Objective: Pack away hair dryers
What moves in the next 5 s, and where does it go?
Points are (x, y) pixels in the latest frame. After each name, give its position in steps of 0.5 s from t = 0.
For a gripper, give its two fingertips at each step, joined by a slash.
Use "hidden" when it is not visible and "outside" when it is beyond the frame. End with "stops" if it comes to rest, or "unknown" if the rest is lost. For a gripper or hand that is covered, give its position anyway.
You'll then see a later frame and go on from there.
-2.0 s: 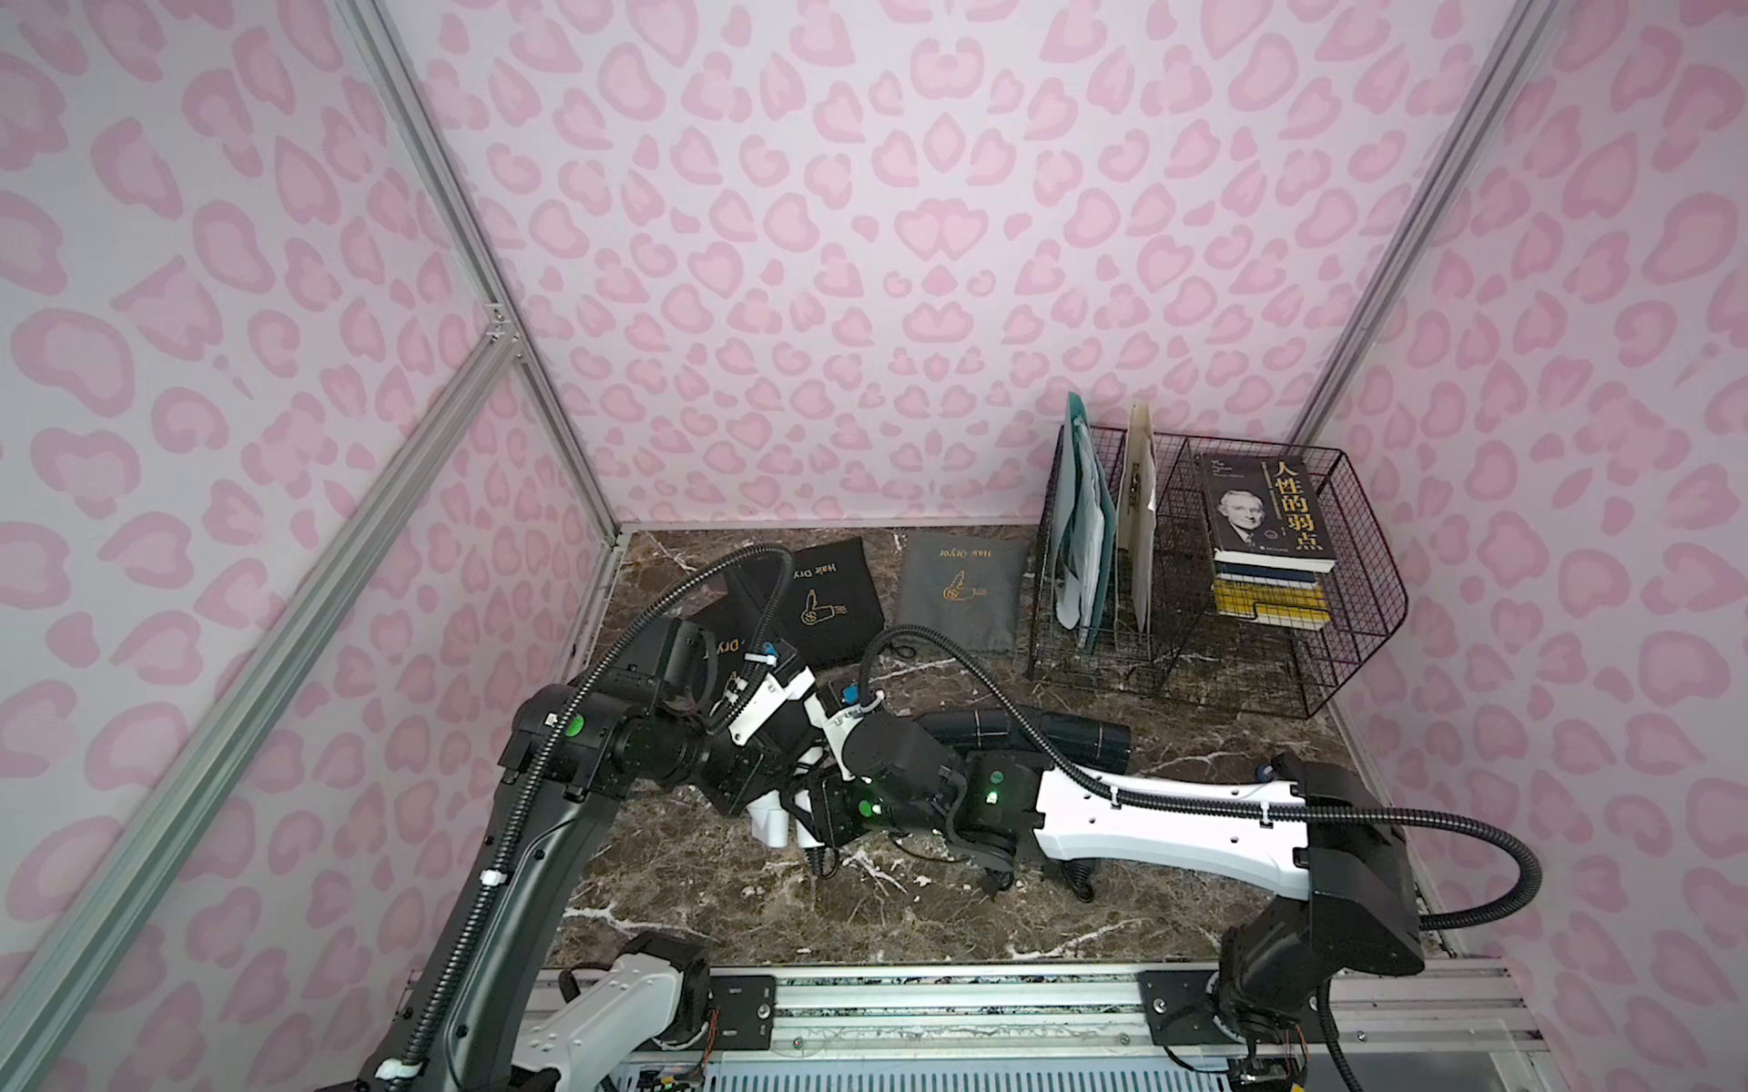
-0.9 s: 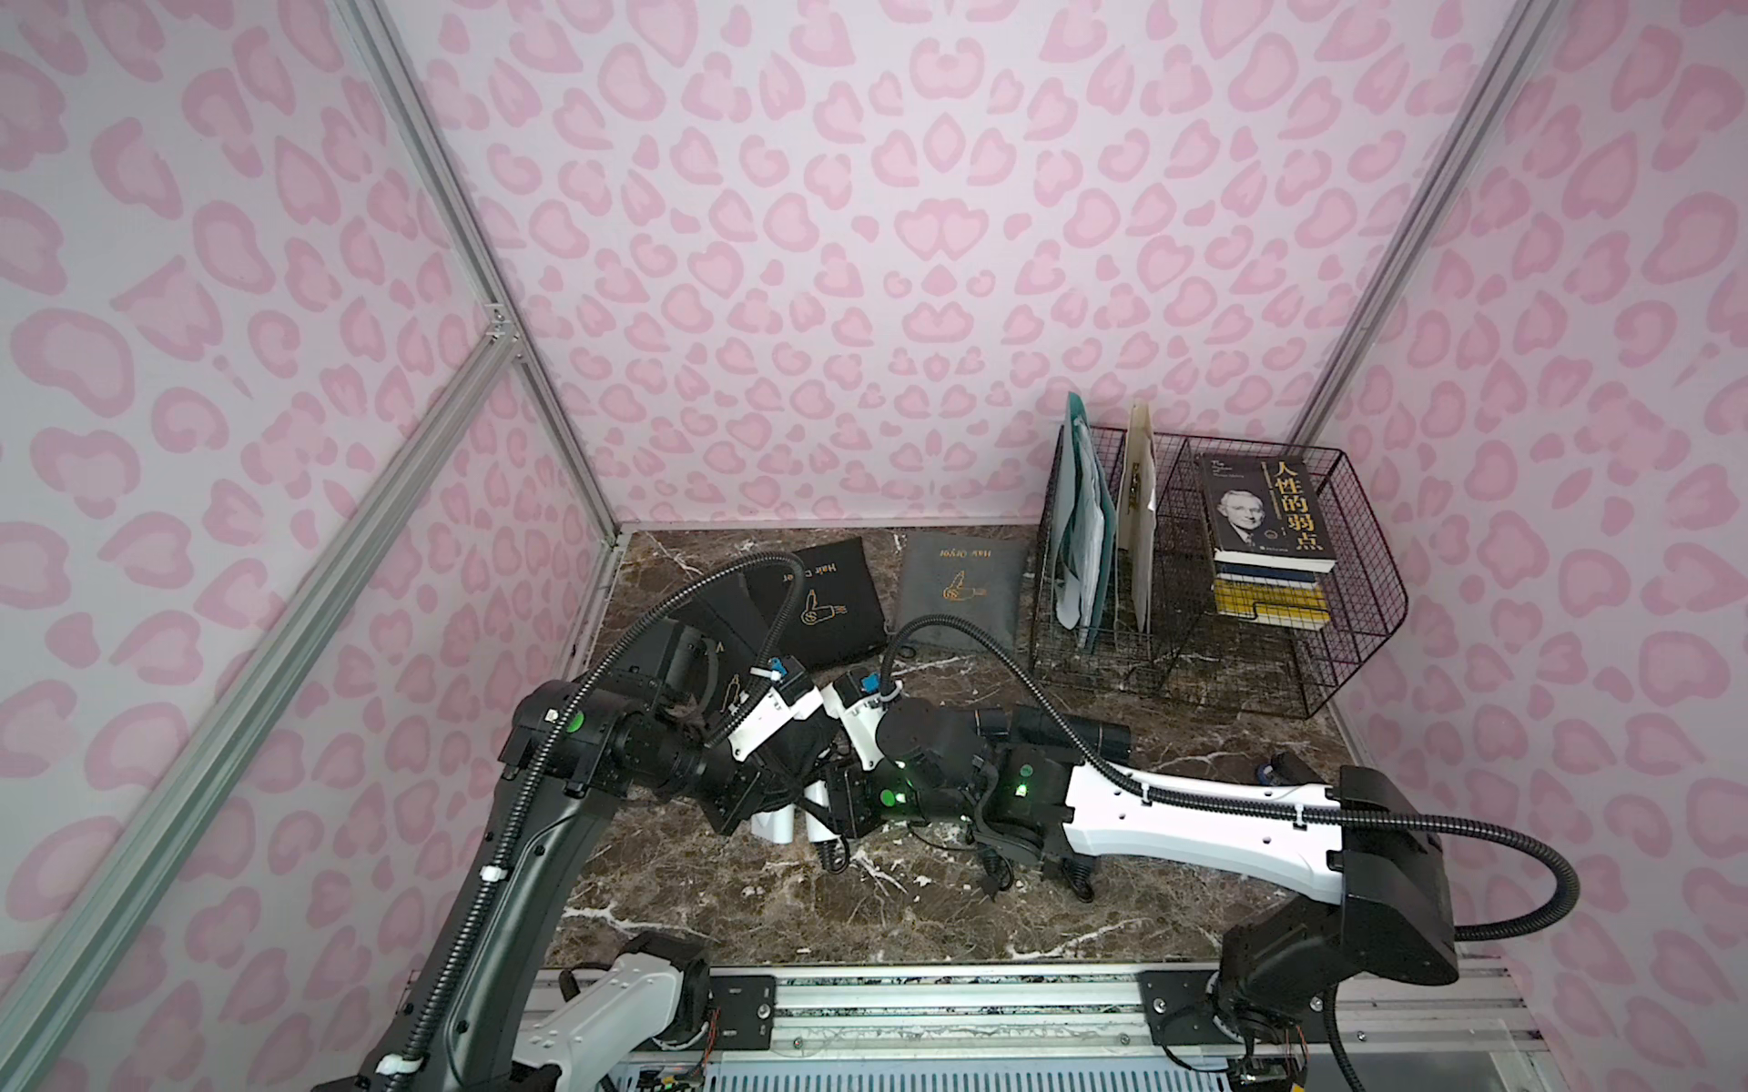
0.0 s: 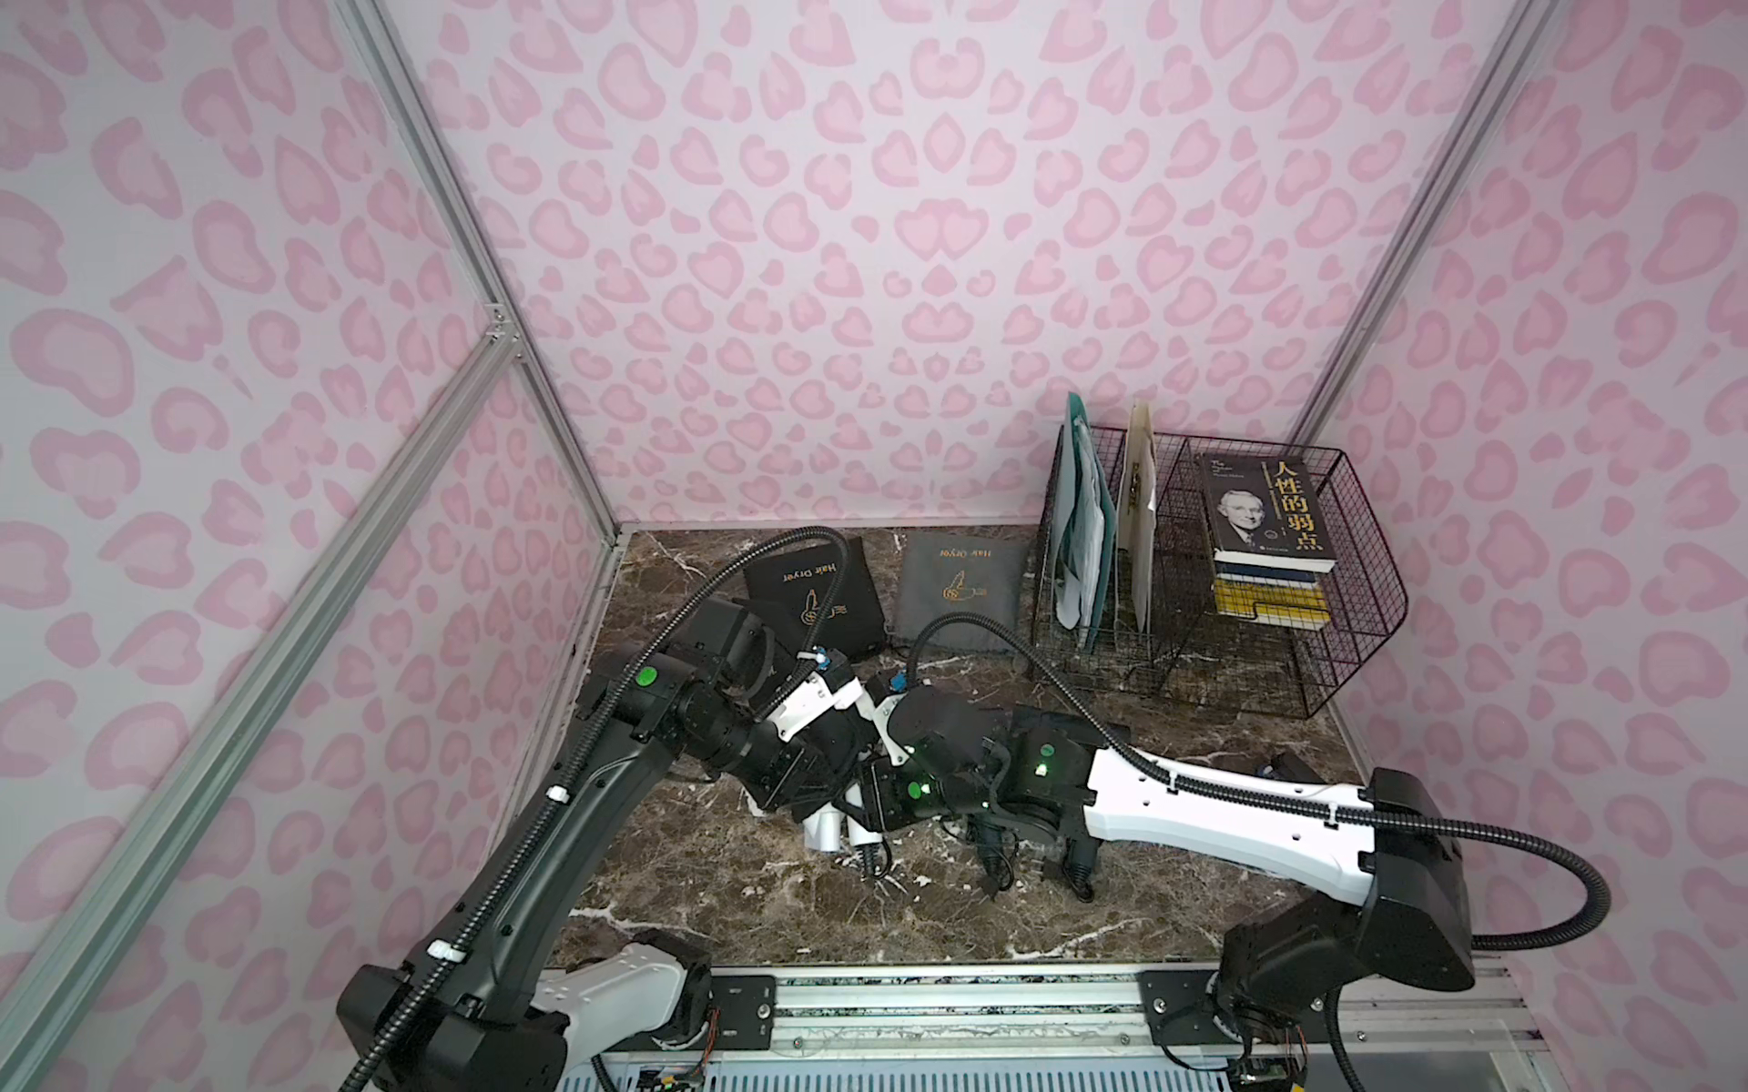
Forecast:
white hair dryer: (836, 822) (834, 826) (832, 830) (833, 834) (836, 851) (842, 846) (838, 839) (830, 833) (847, 838) (861, 834) (876, 811)
black drawstring pouch: (787, 726) (790, 735) (792, 744) (796, 752) (802, 764) (803, 763) (801, 759) (797, 756) (806, 765) (814, 765) (826, 754)
left gripper: (811, 814)/(822, 803) (813, 812)/(824, 801) (815, 810)/(826, 799) (818, 808)/(829, 797) (822, 806)/(833, 795) (820, 816)/(831, 805) (821, 815)/(832, 804) (822, 811)/(833, 800) (836, 790)/(843, 781) (849, 773)/(855, 765) (863, 749)/(869, 741)
right gripper: (849, 816)/(844, 803) (844, 818)/(839, 805) (840, 820)/(834, 807) (837, 822)/(832, 808) (839, 833)/(833, 819) (847, 827)/(842, 813) (849, 820)/(844, 806) (849, 814)/(844, 800) (877, 805)/(873, 781) (904, 804)/(901, 770) (928, 822)/(927, 787)

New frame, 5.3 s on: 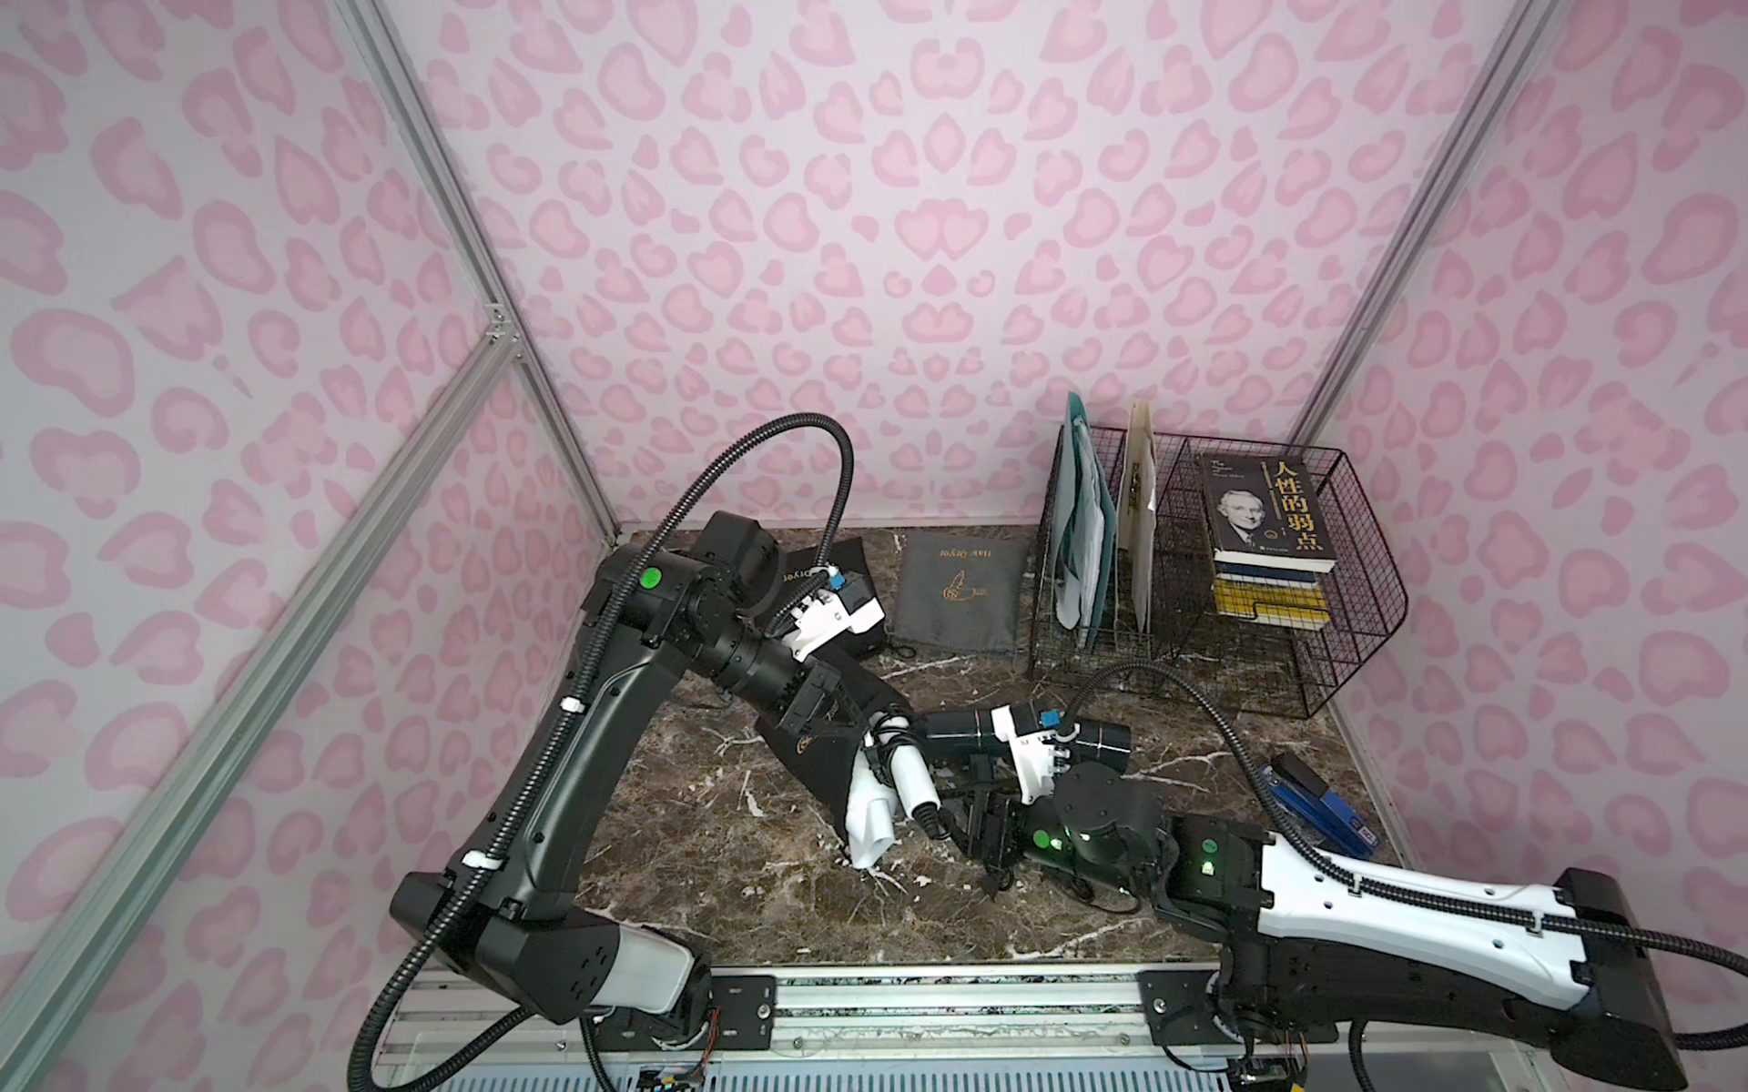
white hair dryer: (885, 797) (875, 805) (877, 805) (879, 814) (875, 814) (869, 811) (861, 795) (846, 773) (859, 761) (845, 752) (833, 758)
black drawstring pouch: (833, 748) (834, 746) (827, 744) (809, 756) (826, 743) (852, 723) (870, 728) (888, 731) (875, 753) (854, 753) (835, 756)
left gripper: (871, 734)/(877, 726) (870, 736)/(876, 728) (871, 737)/(877, 729) (871, 731)/(877, 723) (874, 734)/(879, 726) (877, 740)/(882, 732) (859, 731)/(865, 723) (834, 719)/(840, 711) (815, 711)/(820, 703) (798, 709)/(804, 701) (771, 723)/(777, 715)
right gripper: (942, 833)/(942, 797) (929, 826)/(932, 792) (922, 818)/(927, 792) (925, 806)/(930, 788) (922, 795)/(928, 781) (918, 786)/(923, 775) (906, 777)/(912, 768) (899, 769)/(904, 761) (904, 761)/(909, 753) (887, 744)/(890, 735) (877, 735)/(880, 727)

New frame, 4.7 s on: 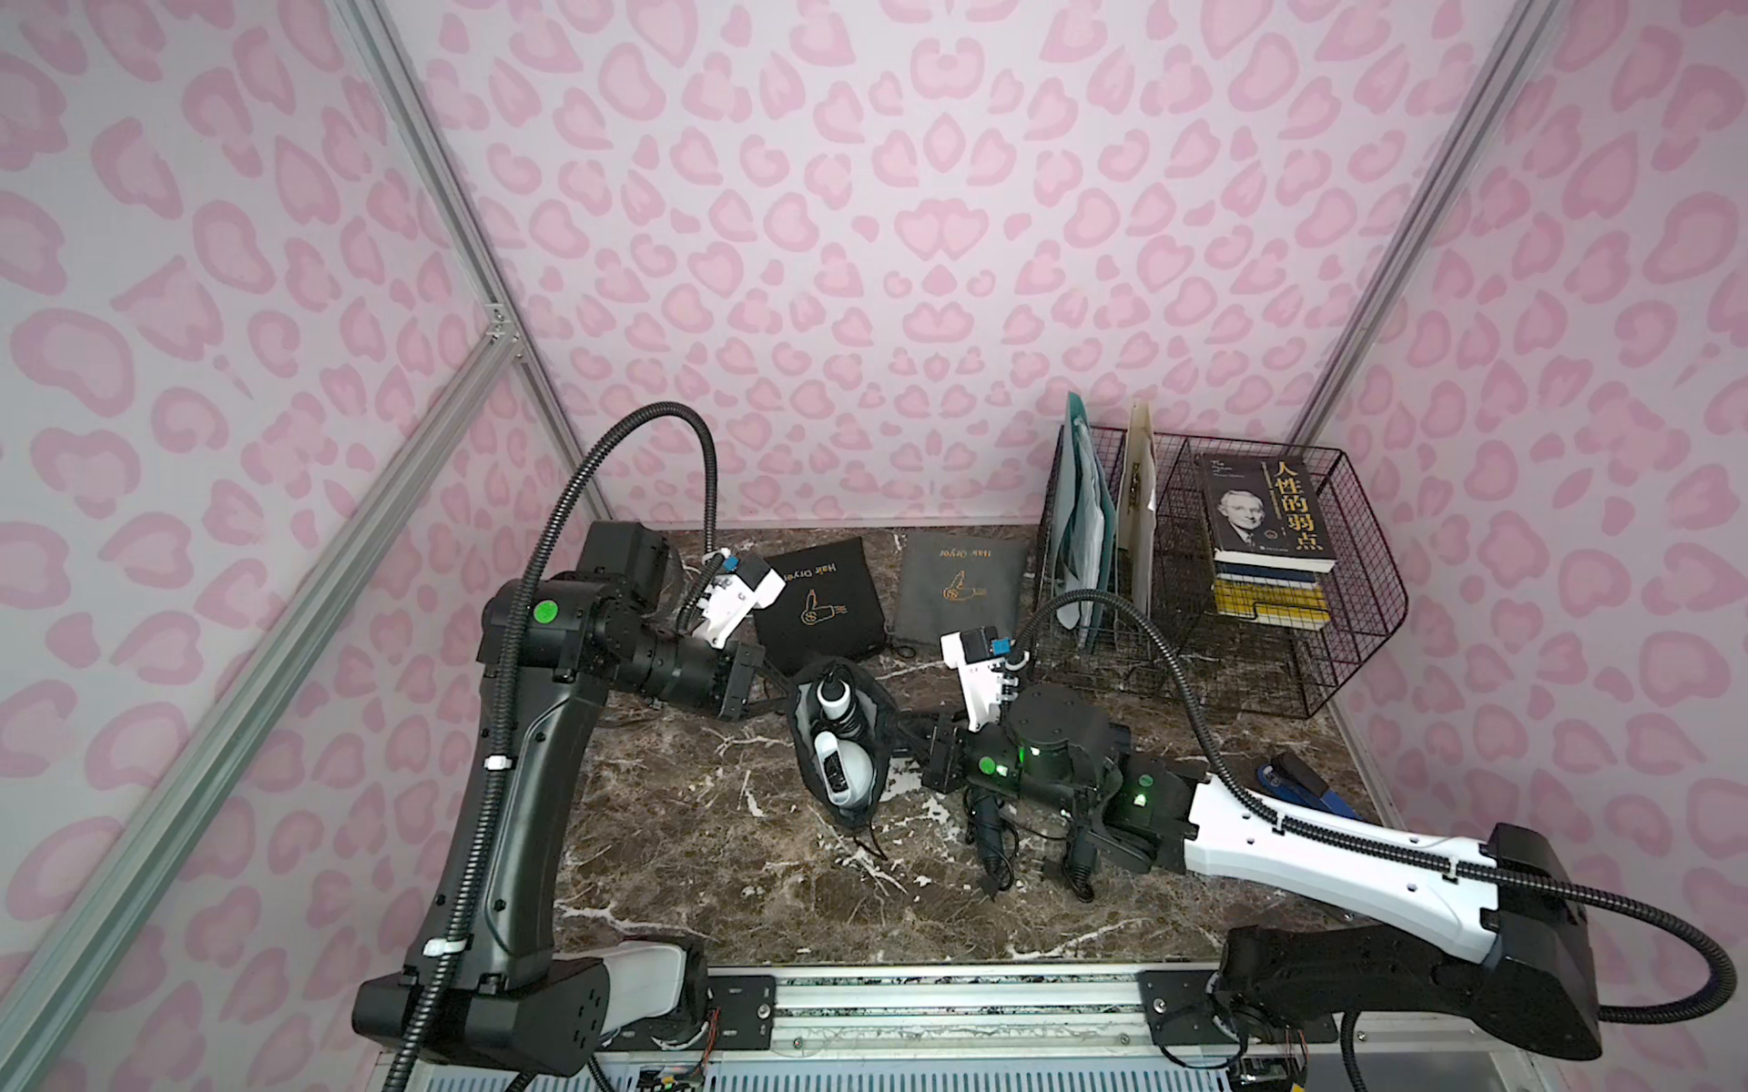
white hair dryer: (841, 748) (828, 764) (797, 762) (803, 762) (805, 757) (803, 756) (800, 759) (797, 762) (815, 756) stops
black drawstring pouch: (847, 748) (828, 762) (814, 767) (811, 767) (816, 769) (814, 770) (808, 773) (808, 773) (830, 761) stops
left gripper: (789, 710)/(795, 702) (759, 732)/(765, 723) (759, 729)/(765, 721) (773, 743)/(778, 734) (773, 736)/(778, 728) (770, 737)/(776, 729) (768, 745)/(773, 737) (765, 751)/(770, 743) (769, 747)/(774, 739) (768, 744)/(778, 732) (765, 743)/(781, 723)

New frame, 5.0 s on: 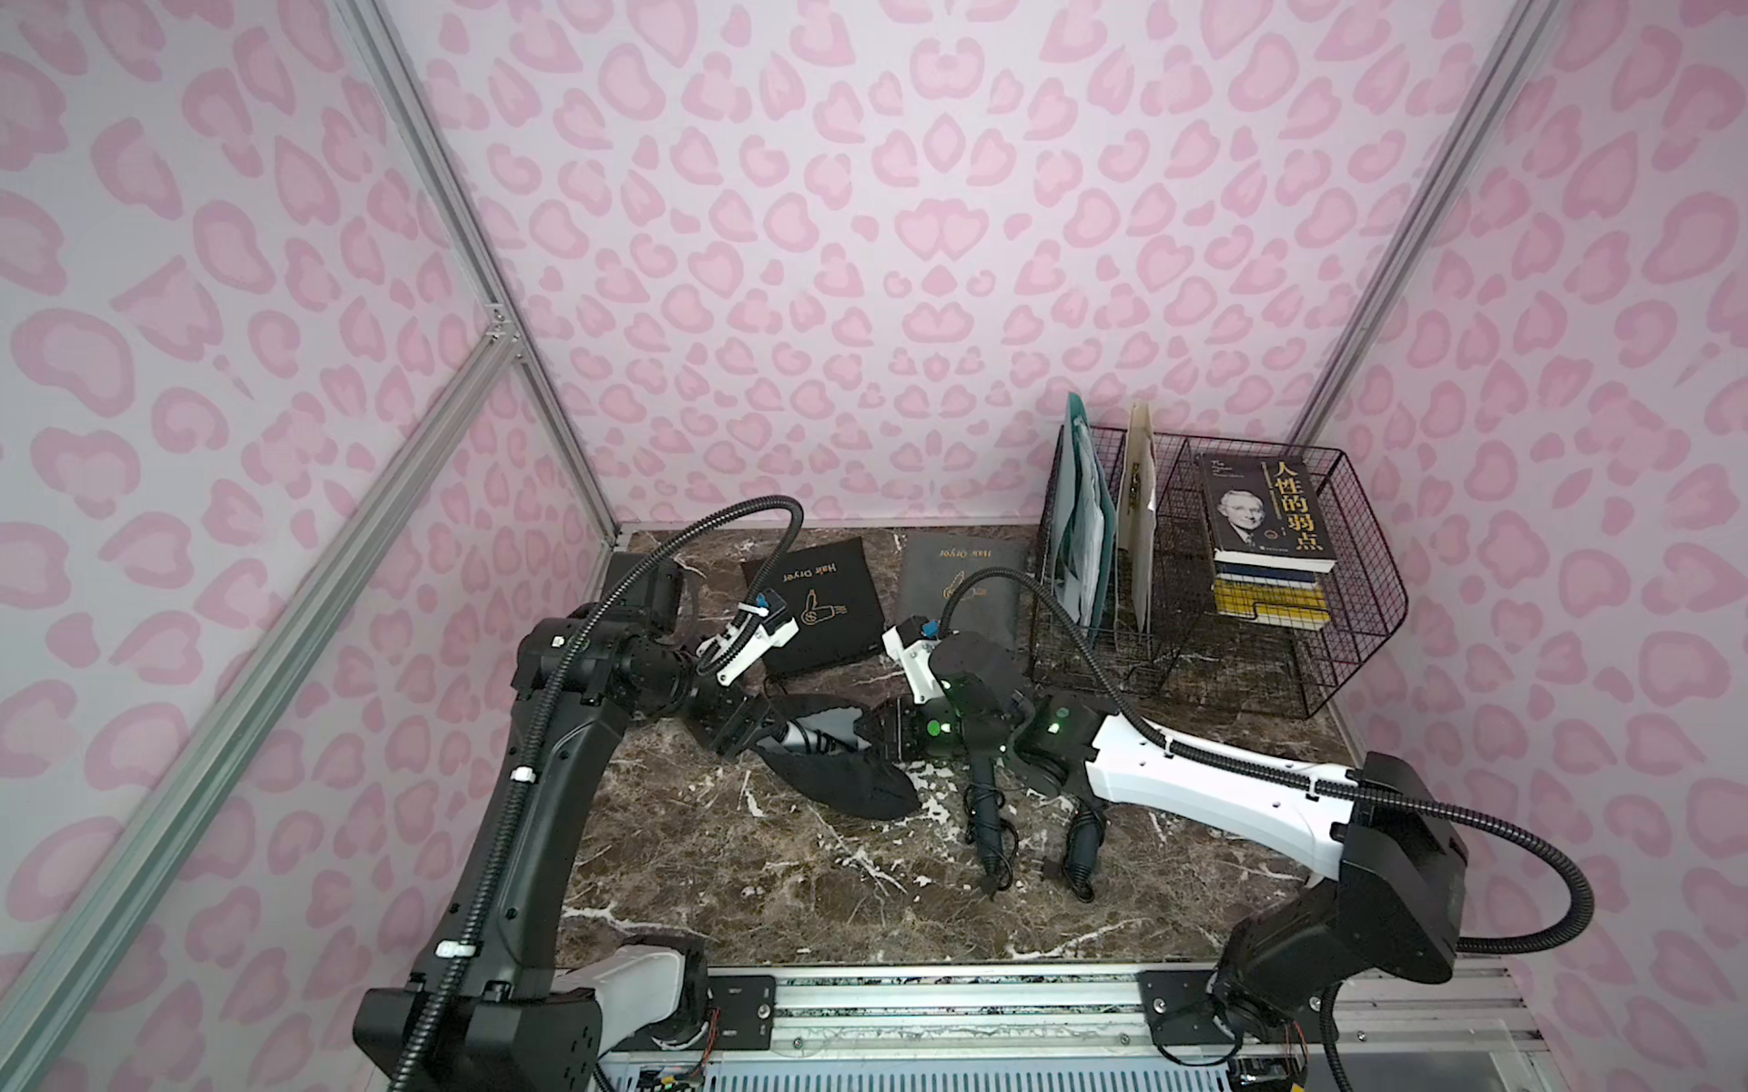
left gripper: (765, 743)/(781, 723) (762, 745)/(787, 726) (751, 732)/(764, 719) (751, 694)/(759, 685) (762, 683)/(768, 675) (771, 678)/(777, 670) (773, 677)/(778, 669) (770, 677)/(776, 669) stops
right gripper: (858, 732)/(858, 721) (858, 729)/(858, 718) (858, 729)/(858, 718) (858, 729)/(858, 718) (866, 727)/(866, 714) (884, 744)/(884, 721) (890, 763)/(885, 737) (899, 762)/(893, 740) (904, 759)/(901, 748) (906, 754)/(904, 743) (937, 740)/(937, 732)

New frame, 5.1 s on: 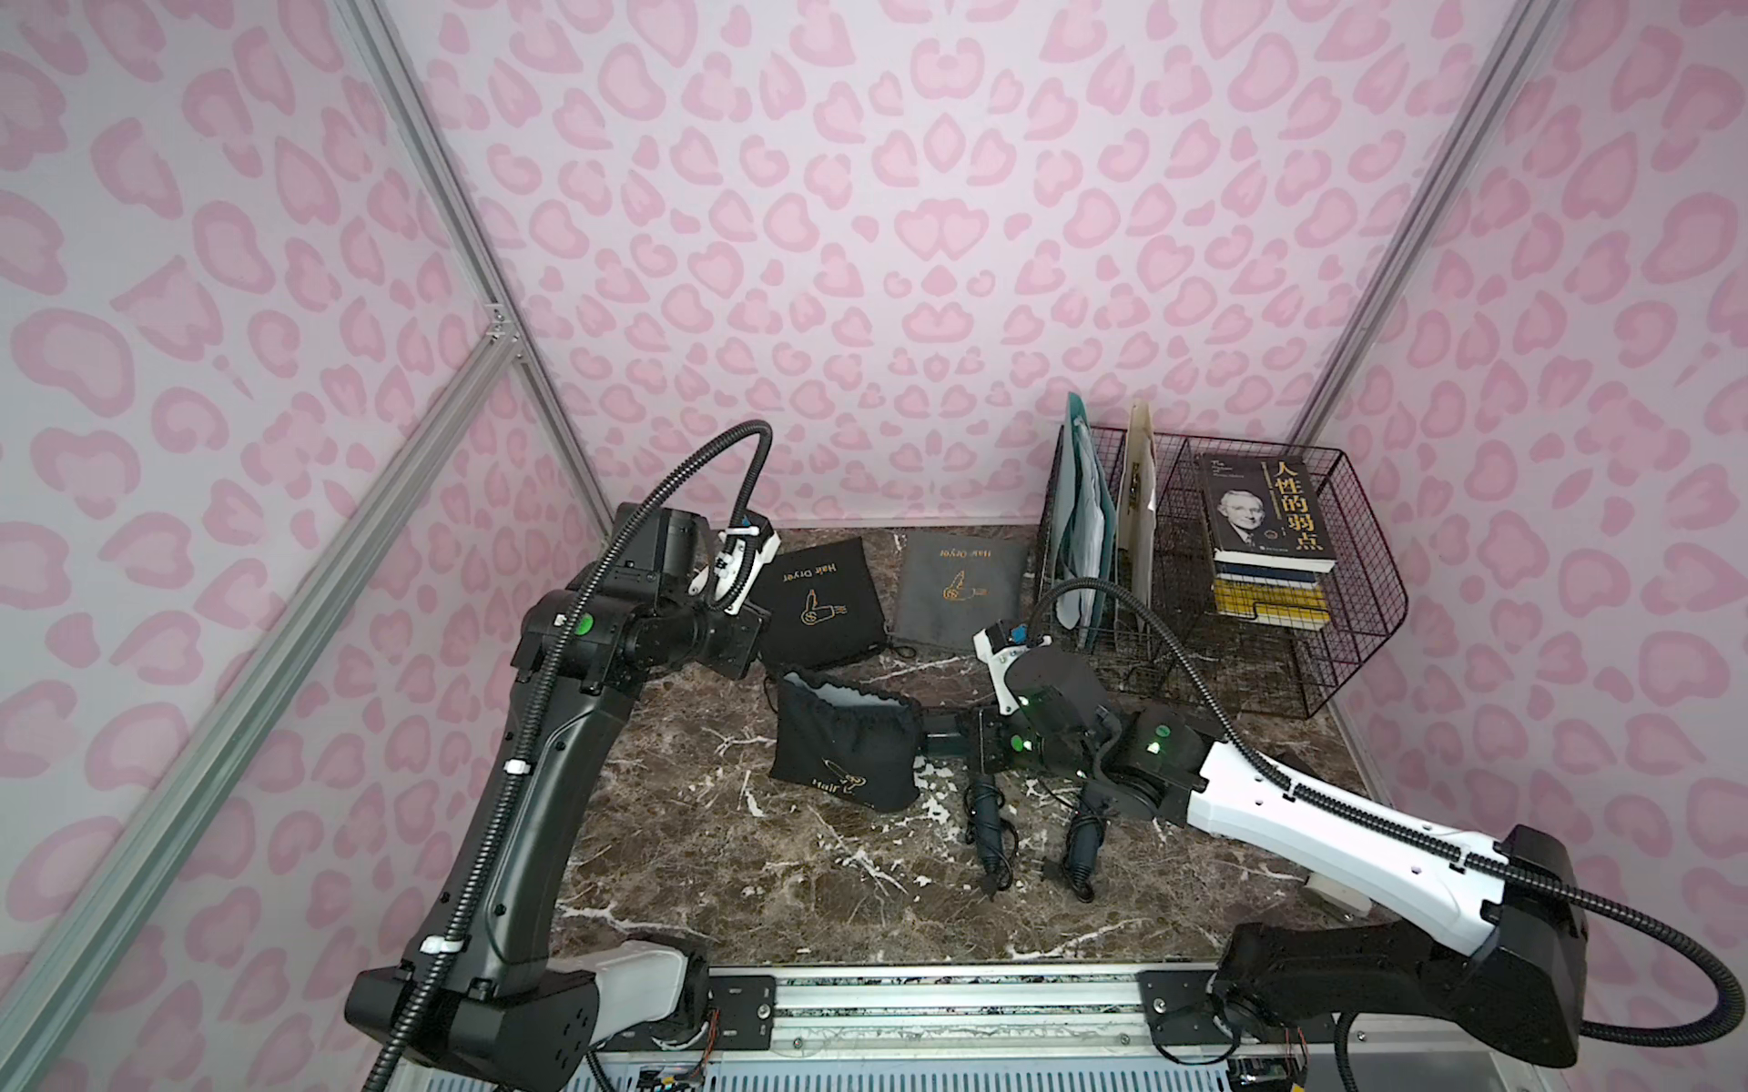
black drawstring pouch: (844, 743) (855, 743) (883, 739) (894, 737) (888, 723) (882, 710) (882, 702) (871, 707) (839, 760) (806, 804) (795, 825)
left gripper: (759, 666)/(765, 658) (735, 663)/(740, 655) (716, 665)/(722, 657) (703, 665)/(708, 656) (688, 658)/(694, 650) (664, 642)/(669, 633) (642, 633)/(647, 625) (623, 628)/(628, 620) (645, 640)/(650, 632) (714, 678)/(719, 670) (748, 697)/(756, 688)
right gripper: (945, 737)/(945, 729) (1013, 715)/(1013, 707) (1058, 700)/(1060, 692) (1090, 692)/(1093, 684) (1106, 688)/(1109, 680) (1120, 693)/(1123, 685) (1131, 688)/(1133, 680) (1125, 680)/(1128, 672) (968, 662)/(968, 654) (877, 693)/(877, 685) (835, 739)/(831, 725)

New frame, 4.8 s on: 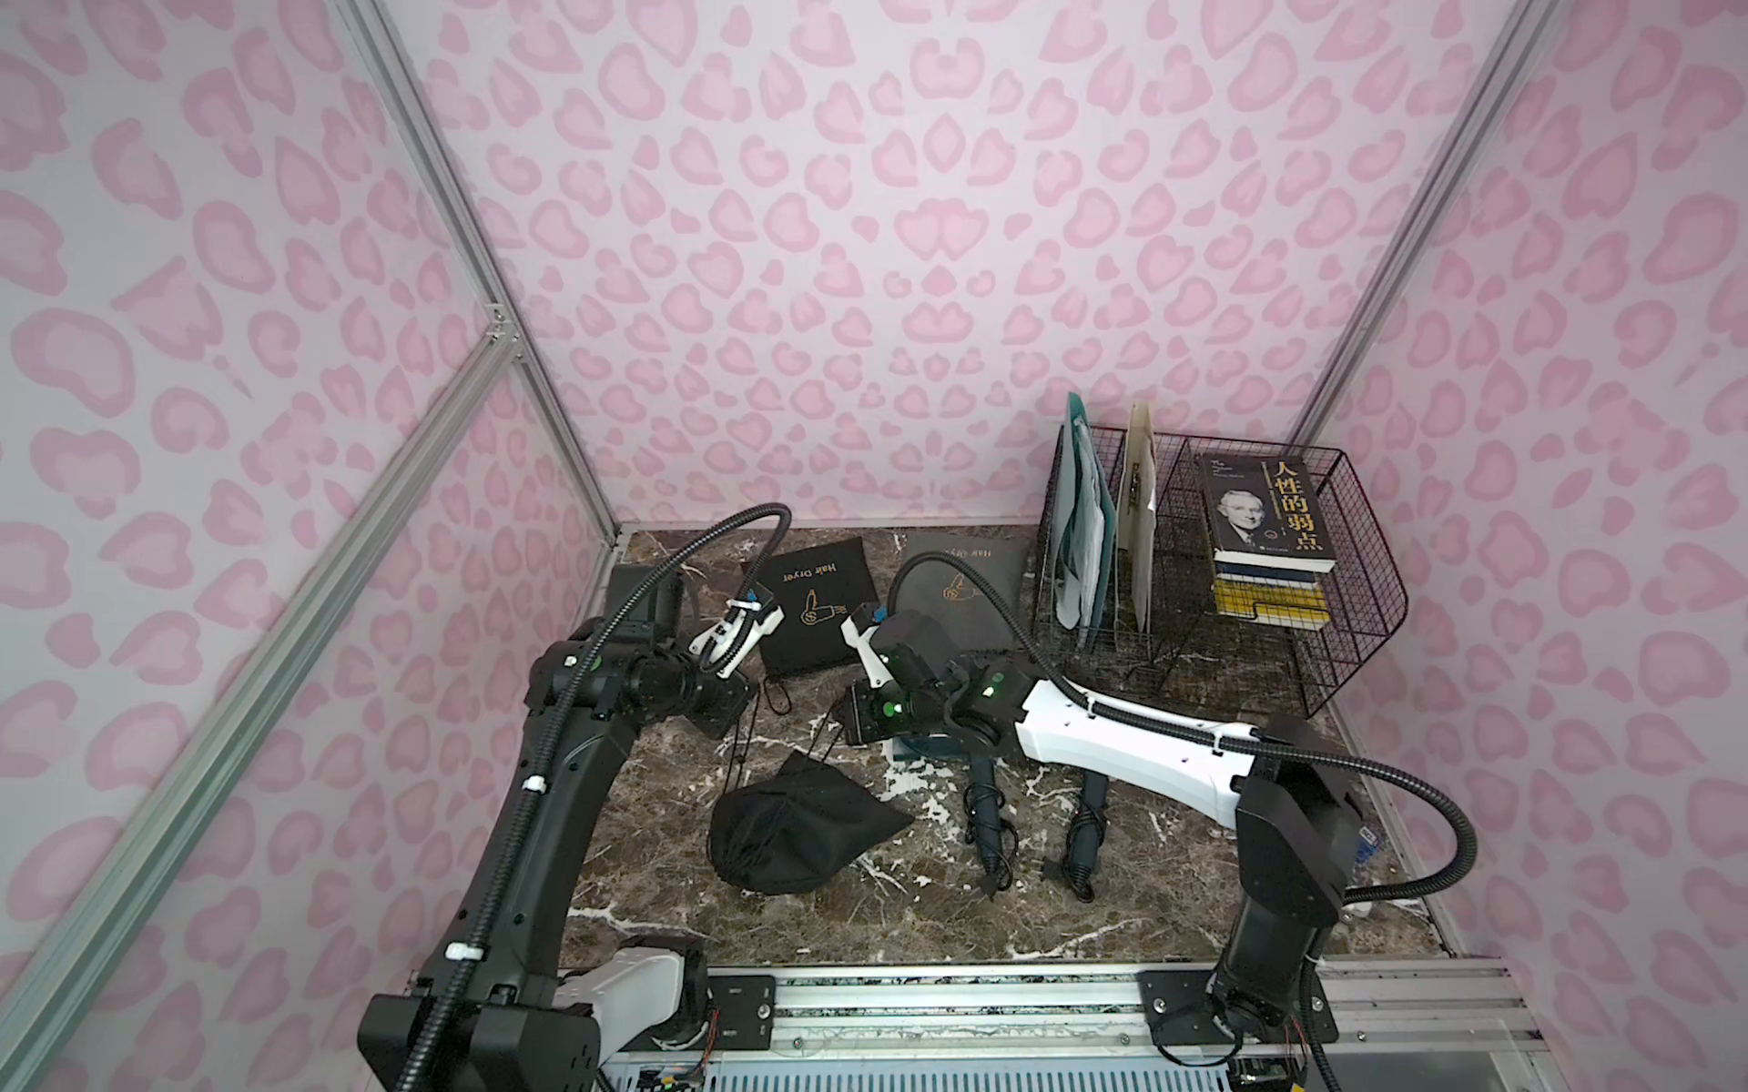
dark teal hair dryer: (970, 775) (970, 775) (970, 775) (970, 775) (970, 775) (970, 775) (970, 775) (970, 775) (972, 771) (935, 744) (914, 702)
left gripper: (746, 696)/(751, 688) (752, 698)/(764, 688) (744, 708)/(778, 680) (734, 697)/(765, 652) (729, 691)/(757, 635) (740, 706)/(772, 655) (748, 720)/(784, 674) (746, 732)/(786, 685) (746, 737)/(787, 691) (743, 714)/(784, 663) (752, 707)/(800, 656)
right gripper: (833, 715)/(833, 707) (837, 773)/(829, 752) (838, 814)/(813, 779) (790, 808)/(764, 774) (774, 803)/(747, 771) (885, 808)/(861, 778) (977, 809)/(955, 784) (987, 801)/(961, 785) (991, 787)/(968, 782) (966, 769)/(944, 767) (954, 748)/(932, 748)

